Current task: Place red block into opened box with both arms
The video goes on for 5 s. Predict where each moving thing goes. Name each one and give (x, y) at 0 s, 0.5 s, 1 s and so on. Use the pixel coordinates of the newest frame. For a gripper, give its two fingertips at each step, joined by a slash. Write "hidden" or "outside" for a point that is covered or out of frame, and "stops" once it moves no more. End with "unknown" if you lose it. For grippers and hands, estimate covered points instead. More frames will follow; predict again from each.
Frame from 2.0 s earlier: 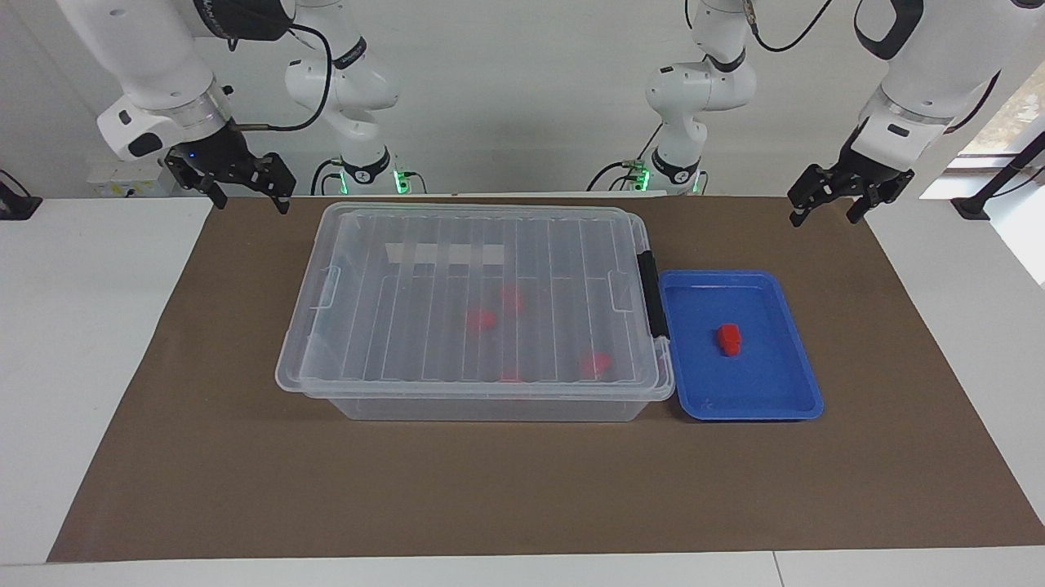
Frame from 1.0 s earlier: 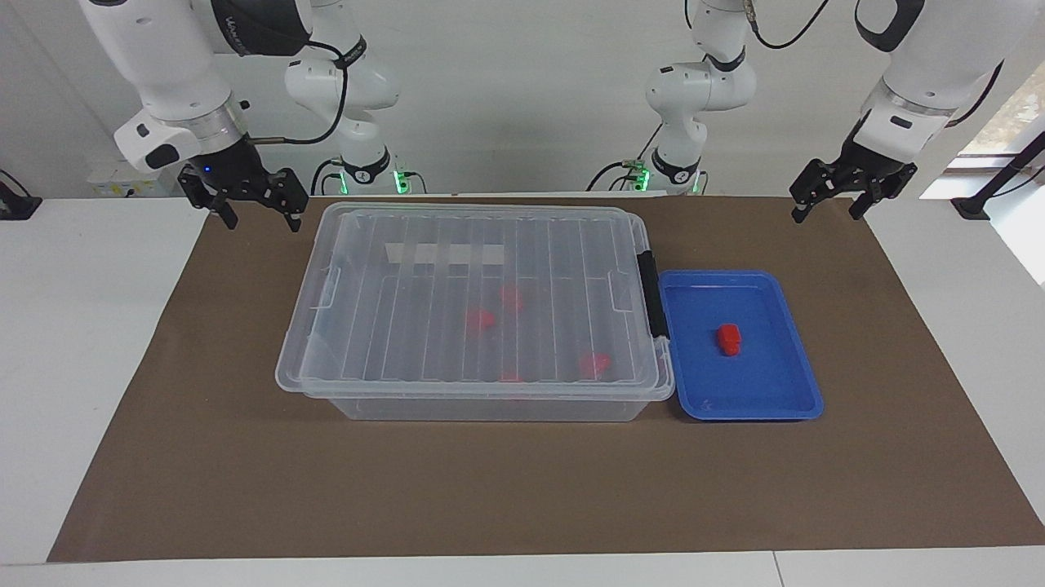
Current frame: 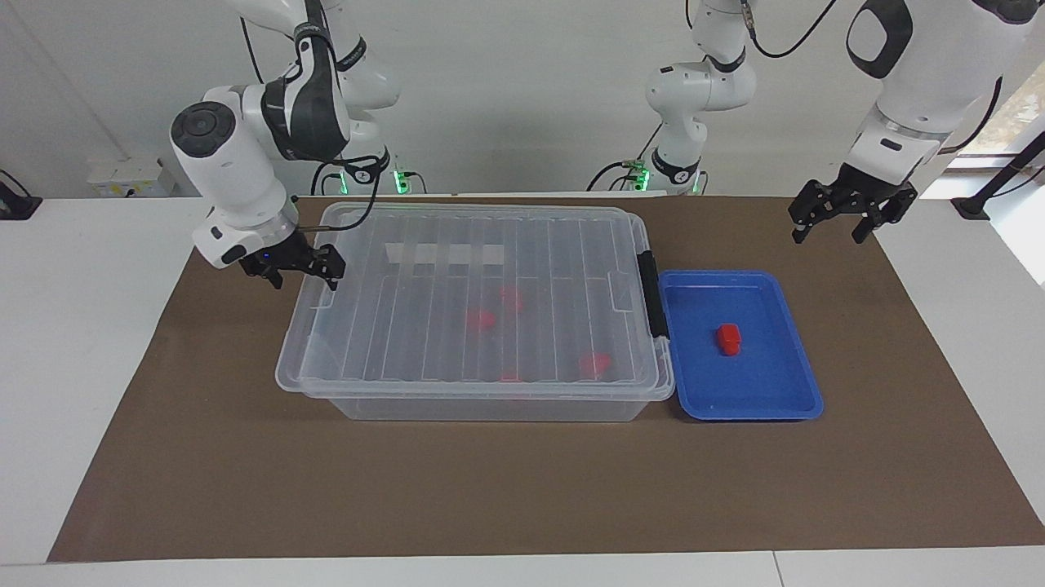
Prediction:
clear plastic box lid: (475, 298) (469, 298) (437, 297) (407, 295) (379, 293) (365, 293) (355, 292) stops
red block: (728, 339) (728, 339) (728, 339) (728, 339) (729, 340) (738, 335) (756, 306) (742, 273) (648, 277) (597, 294) (589, 313)
robot's left gripper: (803, 237)/(859, 236) (769, 280)/(822, 280) (738, 315)/(785, 316) (720, 330)/(764, 331) (712, 338)/(751, 338) (727, 342)/(742, 342) (754, 301)/(772, 300) (736, 267)/(755, 268) (624, 263)/(643, 263) (583, 299)/(600, 298) (578, 319)/(594, 318)
robot's right gripper: (281, 284)/(333, 286) (273, 282)/(322, 285) (233, 281)/(283, 283) (204, 281)/(255, 281) (183, 280)/(236, 278) (166, 277)/(220, 274) (155, 275)/(210, 271) (155, 276)/(210, 272) (161, 236)/(225, 233) (181, 209)/(242, 208) (192, 209)/(253, 207)

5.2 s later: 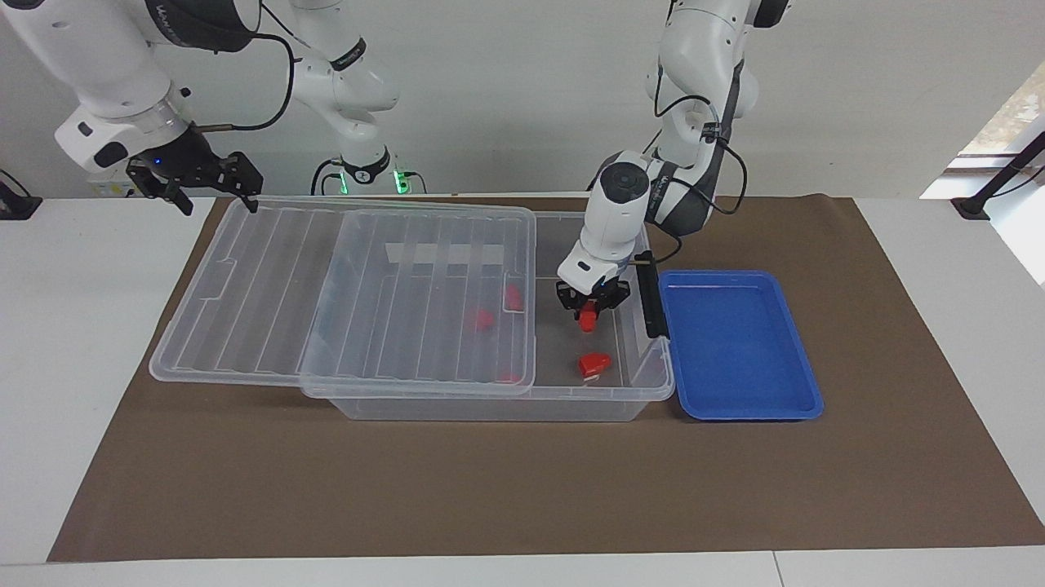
clear plastic box lid: (353, 292) (353, 292) (353, 292) (353, 292) (353, 292) (353, 292) (353, 292) (353, 292) (367, 293) (404, 295) (442, 298)
robot's left gripper: (578, 321)/(593, 320) (567, 316)/(607, 315) (581, 284)/(628, 282) (655, 270)/(704, 266) (732, 257)/(786, 254) (758, 240)/(813, 238) stops
robot's right gripper: (189, 210)/(251, 209) (190, 215)/(252, 215) (192, 216)/(252, 215) (191, 216)/(252, 215) (194, 216)/(254, 216) (190, 216)/(242, 217) (125, 246)/(125, 246) (166, 288)/(166, 288) (192, 291)/(193, 291) (232, 297)/(233, 297) (272, 301)/(273, 301)

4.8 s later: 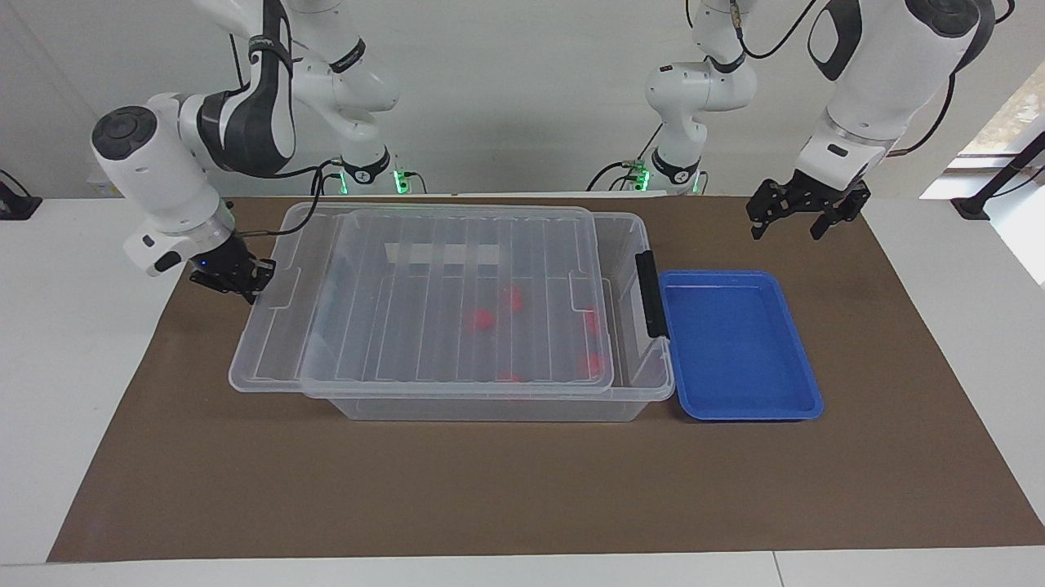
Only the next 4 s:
clear plastic box lid: (426, 297) (461, 298) (470, 299) stops
robot's right gripper: (256, 300)/(256, 300) (287, 301)/(287, 301) (298, 300)/(299, 300) (299, 300)/(299, 300) (288, 279)/(289, 279) (220, 211)/(254, 214) (201, 207)/(261, 211) (207, 213)/(266, 217) (206, 214)/(266, 217)

